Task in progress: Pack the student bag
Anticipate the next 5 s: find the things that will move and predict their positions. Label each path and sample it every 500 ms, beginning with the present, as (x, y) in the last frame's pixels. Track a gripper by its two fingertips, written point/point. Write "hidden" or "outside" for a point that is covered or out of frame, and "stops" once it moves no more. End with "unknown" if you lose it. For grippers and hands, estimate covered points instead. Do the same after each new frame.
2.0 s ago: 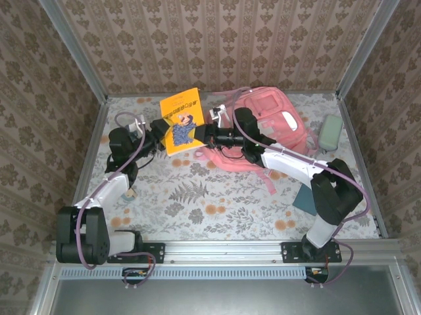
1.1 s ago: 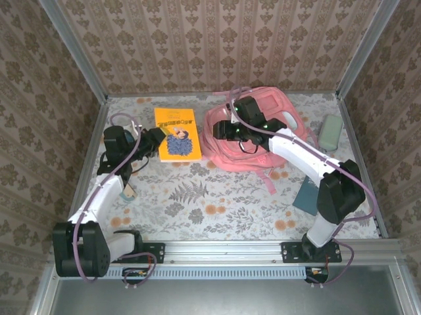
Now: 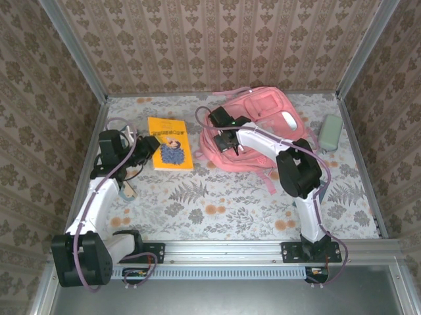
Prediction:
yellow picture book: (170, 144) (169, 141) (184, 141) hidden hidden hidden hidden hidden hidden hidden hidden
pink backpack: (253, 130) (236, 138) (227, 142) (227, 142) (228, 143) (228, 144) (232, 144) (236, 144) (237, 144) (238, 144) (238, 140)
dark teal notebook: (310, 195) (310, 195) (310, 195) (310, 195) (310, 195) (310, 195) (310, 195) (310, 195) (310, 195) (306, 195) (272, 193)
robot's left gripper: (160, 143)/(161, 141) (159, 141)/(160, 139) (174, 141)/(175, 139) (205, 129)/(206, 128) (205, 140)/(218, 130) (171, 143)/(188, 132) (159, 151)/(177, 141) (168, 155)/(186, 147) (185, 154)/(204, 150) (204, 170)/(223, 169) (201, 166)/(219, 164)
robot's right gripper: (227, 142)/(227, 142) (218, 129)/(219, 129) (216, 125)/(216, 125) (213, 125)/(214, 125) (216, 126)/(217, 126) (221, 128)/(221, 128) (223, 133)/(224, 133) (245, 140)/(260, 141) (300, 167)/(318, 180) (293, 179)/(311, 195) (257, 176)/(274, 190)

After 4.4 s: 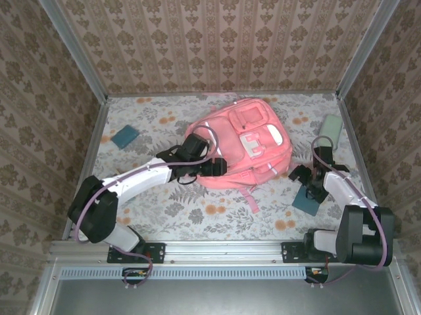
pink backpack: (237, 144) (238, 140) (238, 138) stops
dark teal notebook: (310, 195) (276, 193) (264, 193) (263, 194) (237, 199) (218, 202) (212, 202) (209, 201) (204, 196) (199, 190) (194, 185)
robot's left gripper: (205, 169)/(223, 168) (201, 168)/(220, 166) (198, 153)/(215, 150) (194, 166)/(211, 163) (183, 184)/(201, 180) (180, 195)/(194, 191) (186, 201)/(196, 197) (190, 201)/(197, 197) (192, 200)/(197, 196) (197, 195)/(199, 194) (183, 182)/(185, 181)
robot's right gripper: (294, 179)/(312, 195) (262, 175)/(279, 190) (247, 171)/(266, 183) (261, 179)/(282, 187) (233, 188)/(253, 196) (220, 196)/(234, 199) (226, 202)/(234, 203) (222, 203)/(228, 203) (222, 203)/(227, 203) (219, 201)/(230, 202) (217, 168)/(231, 165)

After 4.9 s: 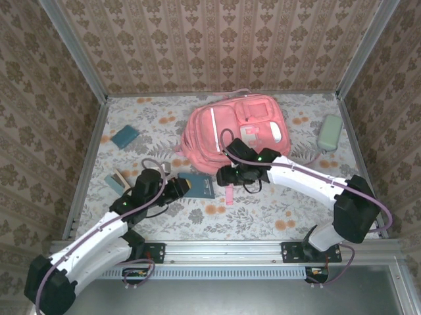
pink backpack: (236, 136) (236, 136) (236, 136) (234, 137) (230, 139) (226, 140) (227, 140) (228, 141) (229, 143) (228, 145) (228, 147)
dark teal notebook: (196, 186) (188, 181) (180, 177) (174, 169) (177, 152) (184, 138) hidden hidden hidden hidden hidden
robot's left gripper: (187, 185)/(189, 184) (173, 176)/(176, 175) (169, 176)/(171, 175) (166, 171)/(168, 169) (168, 151)/(170, 149) (188, 131)/(190, 130) (217, 135)/(219, 132) (206, 143)/(220, 133) (160, 147)/(175, 136) (125, 170)/(132, 163) (116, 180)/(122, 176)
robot's right gripper: (222, 180)/(236, 179) (203, 151)/(213, 148) (200, 140)/(211, 135) (207, 139)/(207, 139) (214, 120)/(214, 120) (214, 119)/(214, 119) (216, 118)/(216, 118) (220, 117)/(221, 118) (223, 123)/(223, 123) (219, 128)/(220, 128) (217, 129)/(217, 129)

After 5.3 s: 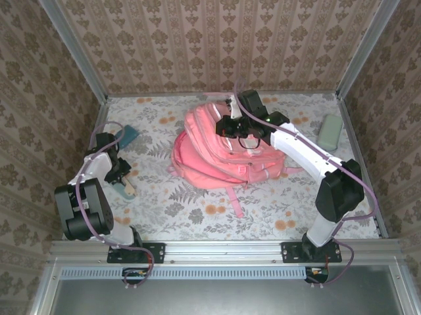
light blue and cream stapler: (123, 186) (123, 186) (132, 181) (141, 176) (160, 168) (193, 156) (206, 153) (206, 152) hidden hidden hidden
small teal wallet: (125, 136) (125, 136) (125, 136) (125, 136) (125, 136) (125, 136) (125, 136) (125, 136) (125, 136) (126, 138) (133, 144)
robot's left gripper: (117, 179)/(123, 175) (119, 177)/(126, 172) (122, 180)/(126, 177) (130, 177)/(131, 176) (165, 155)/(166, 155) (200, 145)/(201, 144) (206, 147)/(215, 142) (183, 140)/(200, 131) (130, 138)/(149, 125) (117, 138)/(132, 125) (124, 148)/(136, 133)
robot's right gripper: (216, 130)/(216, 130) (215, 130)/(215, 130) (215, 131)/(215, 131) (215, 130)/(216, 130) (223, 125)/(224, 125) (224, 127)/(225, 127) (226, 129)/(226, 129) (226, 129)/(227, 129) (218, 137)/(218, 137) (214, 141)/(214, 141) (214, 142)/(214, 142)

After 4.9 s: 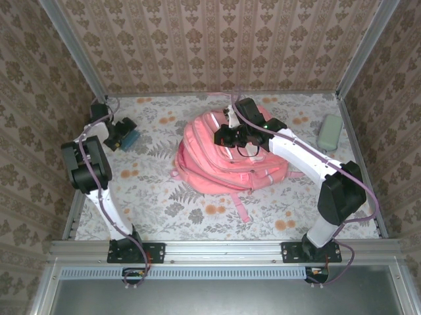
small teal wallet: (128, 140) (153, 161) (152, 164) (152, 164) (154, 163) (168, 156) (205, 165) (223, 166) (227, 171) (229, 174) hidden
robot's left gripper: (120, 144)/(134, 129) (146, 165)/(160, 149) (138, 164)/(159, 157) (143, 165)/(163, 163) (148, 164)/(161, 162) (162, 160)/(175, 157) (200, 166)/(212, 163) (220, 165)/(234, 160) (213, 166)/(233, 159) (174, 160)/(193, 149) (177, 135)/(195, 127)
robot's right gripper: (214, 141)/(214, 141) (213, 146)/(214, 146) (214, 145)/(214, 145) (214, 145)/(215, 145) (215, 145)/(215, 145) (223, 132)/(223, 132) (224, 130)/(225, 130) (226, 128)/(226, 129) (227, 128)/(227, 128) (225, 135)/(225, 135) (229, 150)/(238, 153)

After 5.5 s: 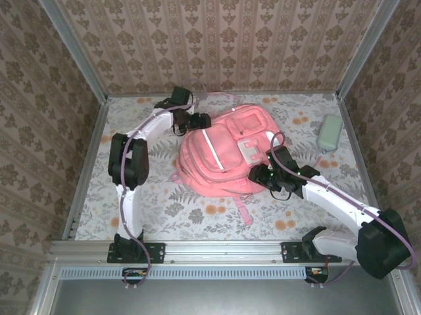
pink backpack: (230, 152) (222, 153) (209, 155) (206, 157) (210, 157) stops
robot's left gripper: (194, 128)/(209, 126) (185, 151)/(197, 149) (189, 177)/(202, 175) (201, 186)/(222, 186) (198, 172)/(221, 173) (198, 170)/(219, 171) (200, 165)/(221, 169) (198, 165)/(220, 168) stops
robot's right gripper: (251, 176)/(260, 180) (251, 167)/(259, 170) (232, 136)/(239, 138) (236, 131)/(248, 135) (292, 125)/(312, 136) (313, 131)/(333, 143) (319, 129)/(338, 140) (319, 134)/(337, 143) (320, 133)/(340, 144) (323, 133)/(342, 145) (321, 128)/(340, 139)

